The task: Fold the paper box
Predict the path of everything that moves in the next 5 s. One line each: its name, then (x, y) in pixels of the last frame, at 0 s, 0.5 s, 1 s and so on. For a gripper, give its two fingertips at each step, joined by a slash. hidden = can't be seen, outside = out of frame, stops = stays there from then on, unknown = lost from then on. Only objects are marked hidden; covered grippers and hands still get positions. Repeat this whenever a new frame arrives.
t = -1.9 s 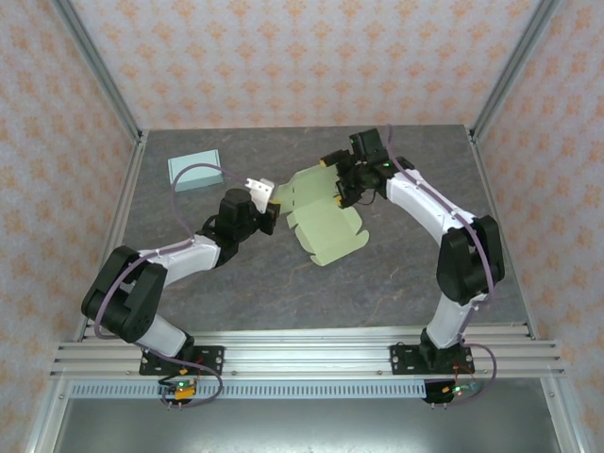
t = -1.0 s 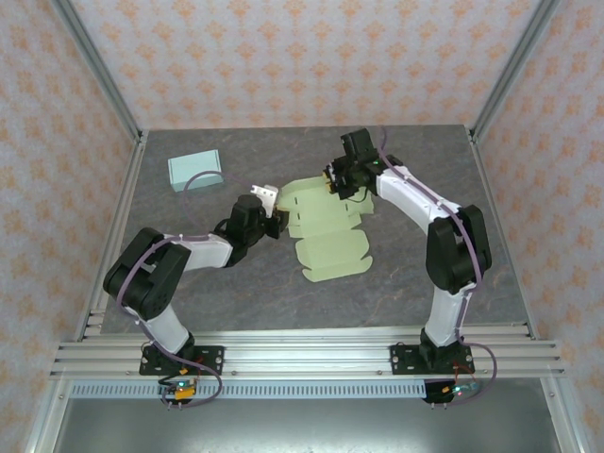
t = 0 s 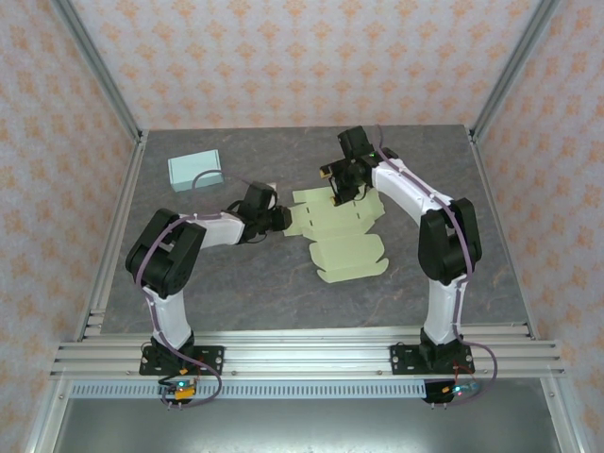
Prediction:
light green paper box: (340, 233) (331, 230) (325, 230) (322, 229) (328, 228) (327, 230) (329, 227) (338, 223) (339, 213) (339, 207) (338, 204)
robot's left gripper: (281, 218)/(288, 217) (269, 221)/(283, 216) (258, 221)/(276, 213) (273, 214)/(273, 214) (287, 199)/(287, 199) (283, 201)/(283, 201) (281, 199)/(284, 200) (257, 202)/(273, 205) (272, 216)/(286, 219) (290, 210)/(302, 216) (293, 211)/(305, 218)
robot's right gripper: (324, 178)/(332, 198) (323, 181)/(331, 199) (323, 181)/(330, 200) (319, 183)/(326, 202) (314, 180)/(322, 207) (330, 173)/(334, 196) (327, 187)/(327, 187) (325, 185)/(325, 186) (322, 178)/(323, 179) stops

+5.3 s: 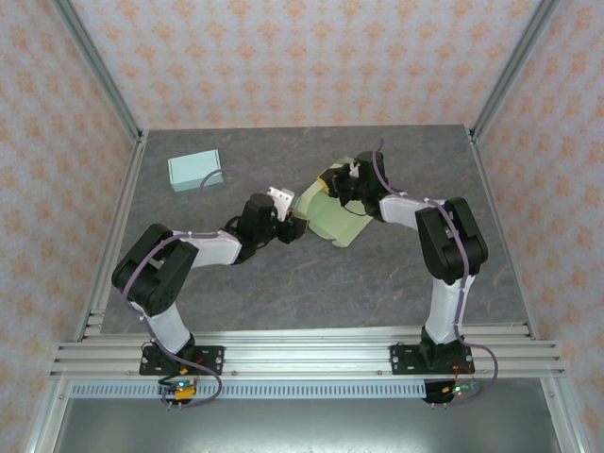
light green paper box: (337, 204) (335, 203) (334, 201) (334, 200) (335, 202) (336, 204) (337, 207) (340, 211) (336, 216) (325, 223) (322, 227)
robot's left gripper: (291, 214)/(304, 220) (287, 191)/(300, 197) (294, 199)/(306, 203) (283, 211)/(296, 216) (276, 217)/(290, 224) (296, 209)/(303, 213) (297, 209)/(309, 213) (299, 213)/(310, 217) (299, 211)/(310, 212) (299, 208)/(301, 208) (300, 208)/(302, 208)
robot's right gripper: (318, 178)/(319, 181) (312, 179)/(312, 181) (311, 178)/(311, 180) (312, 177)/(313, 179) (312, 176)/(312, 178) (309, 178)/(310, 179) (314, 182)/(315, 183) (319, 183)/(319, 188) (321, 185)/(321, 191) (320, 188)/(321, 195) (329, 188)/(338, 203)

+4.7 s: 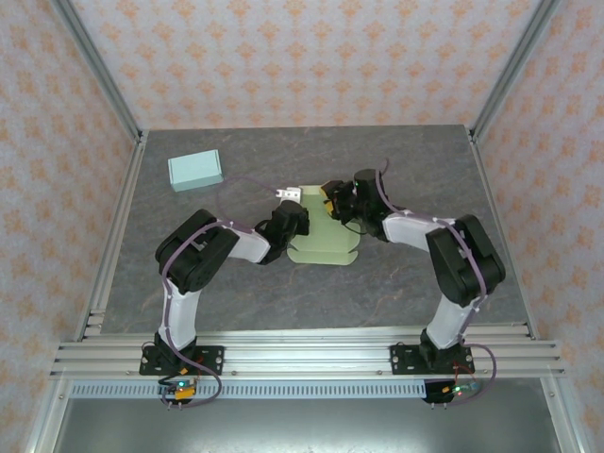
light green paper box: (324, 225) (321, 228) (331, 247) (332, 248) (331, 251) (325, 254) (323, 253) (313, 259) (304, 266) (297, 267) (296, 267)
robot's left gripper: (300, 209)/(302, 210) (299, 207)/(300, 208) (317, 221)/(318, 222) (315, 223)/(318, 225) (304, 215)/(314, 221) (307, 218)/(311, 221) (295, 224)/(305, 232) (277, 222)/(289, 230) (282, 230)/(290, 238) stops
robot's right gripper: (321, 190)/(324, 201) (335, 181)/(347, 196) (346, 193)/(365, 195) (333, 213)/(348, 213) (329, 213)/(344, 212) (321, 216)/(335, 217) (322, 217)/(335, 217) (315, 221)/(325, 220) (302, 231)/(311, 229) (296, 236)/(305, 234) (293, 240)/(301, 237)

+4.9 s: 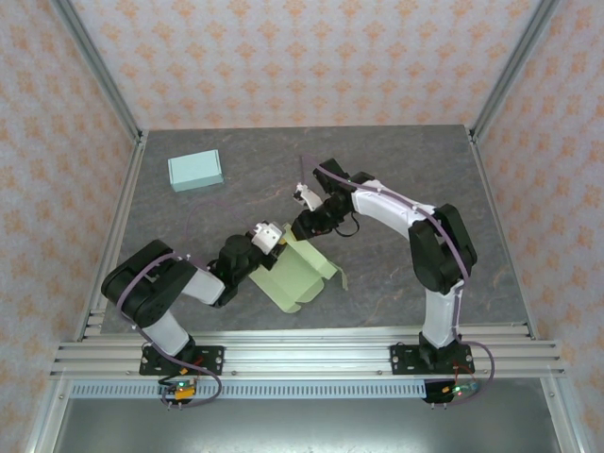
light green paper box: (295, 268) (298, 265) (300, 261) (308, 260) (301, 256) (287, 249) (286, 244) (285, 237) (293, 231) stops
robot's left gripper: (278, 230)/(285, 236) (285, 235)/(287, 238) (291, 228)/(294, 230) (296, 224)/(297, 225) (284, 226)/(284, 226) (263, 222)/(264, 222) (267, 223)/(268, 223) (263, 221)/(263, 221) (267, 218)/(268, 217) stops
robot's right gripper: (294, 239)/(302, 237) (298, 236)/(306, 235) (298, 231)/(306, 231) (303, 225)/(313, 224) (329, 203)/(345, 199) (350, 229)/(369, 216) (321, 234)/(329, 223) (305, 220)/(314, 213) (314, 197)/(320, 196) (323, 196)/(324, 195) (319, 198)/(333, 198)

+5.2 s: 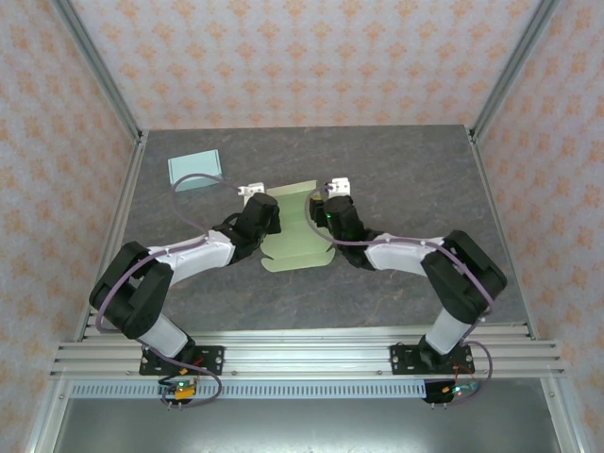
light green paper box: (296, 226) (294, 222) (284, 217) (277, 201) (272, 190) (268, 189) (276, 193) (292, 186) (308, 205) (321, 218) (324, 231)
robot's left gripper: (266, 212)/(267, 211) (260, 212)/(260, 212) (255, 211)/(256, 211) (248, 210)/(248, 210) (251, 208)/(251, 208) (253, 209)/(253, 209) (257, 214)/(257, 213) (260, 221)/(268, 194) (223, 184)/(246, 164) (272, 201)/(295, 204) (294, 226)/(308, 227)
robot's right gripper: (317, 198)/(334, 196) (317, 200)/(337, 192) (310, 201)/(326, 188) (318, 175)/(339, 183) (297, 205)/(313, 208) (293, 203)/(313, 208) (287, 200)/(305, 205) (309, 199)/(310, 199) (340, 193)/(340, 193) (360, 207)/(360, 207) (358, 213)/(358, 213)

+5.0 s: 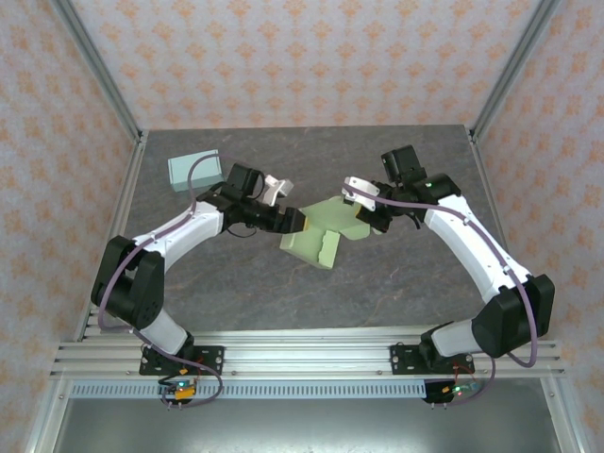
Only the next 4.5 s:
light green paper box: (324, 231) (324, 226) (318, 190) (319, 184) (321, 178) (324, 177) (327, 174) (327, 176) (332, 176) (335, 176)
robot's left gripper: (294, 226)/(308, 227) (297, 220)/(305, 220) (288, 196)/(296, 191) (289, 188)/(296, 181) (293, 193)/(301, 188) (294, 194)/(302, 188) (299, 194)/(306, 189) (299, 192)/(307, 187) (303, 193)/(311, 188) (305, 189)/(313, 184)
robot's right gripper: (358, 213)/(358, 213) (347, 217)/(357, 197) (376, 182)/(397, 181) (333, 205)/(347, 205) (327, 188)/(339, 189) (332, 197)/(341, 197) (328, 200)/(334, 201) (332, 196)/(335, 196) (337, 196)/(352, 198) (350, 176)/(362, 185)

